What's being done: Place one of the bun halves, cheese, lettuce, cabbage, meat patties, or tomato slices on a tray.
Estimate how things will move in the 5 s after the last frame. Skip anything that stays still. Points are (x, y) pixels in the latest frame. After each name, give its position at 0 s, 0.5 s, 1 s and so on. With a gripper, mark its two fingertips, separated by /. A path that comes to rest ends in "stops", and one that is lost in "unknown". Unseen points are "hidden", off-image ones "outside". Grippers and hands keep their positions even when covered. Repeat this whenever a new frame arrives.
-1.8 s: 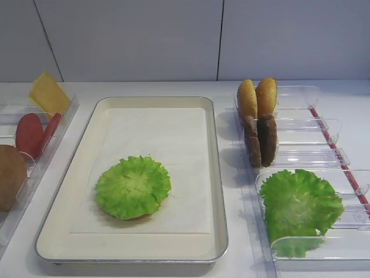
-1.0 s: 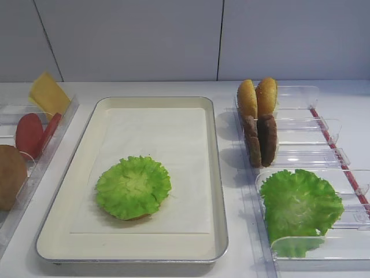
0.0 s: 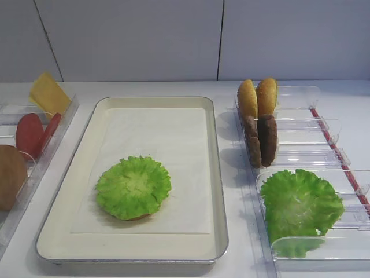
red tomato slice: (49, 134) (49, 134) (49, 134) (49, 134) (49, 134) (49, 134) (49, 134) (48, 134) (71, 138) (94, 142) (113, 150)
robot's left gripper: outside outside (4, 105)/(35, 114) (26, 110)/(55, 120) (39, 120)/(61, 128) (46, 125)/(64, 133) (53, 122)/(58, 124) (49, 121)/(52, 122) (33, 75)/(36, 76) (60, 123)/(63, 123) (97, 127)/(100, 126)

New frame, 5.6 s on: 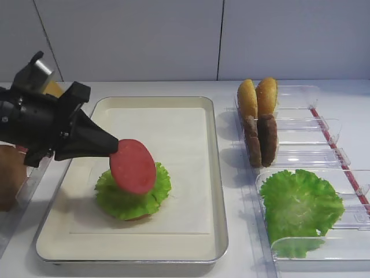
red tomato slice: (132, 166) (134, 178) (139, 170) (137, 179) (136, 181) (135, 185) stops
robot's left gripper: (117, 150)/(119, 148) (120, 163)/(122, 162) (125, 155)/(126, 154) (121, 167)/(123, 165) (116, 171)/(132, 156) (112, 145)/(134, 130) (39, 109)/(69, 110) outside/(17, 88) outside outside outside

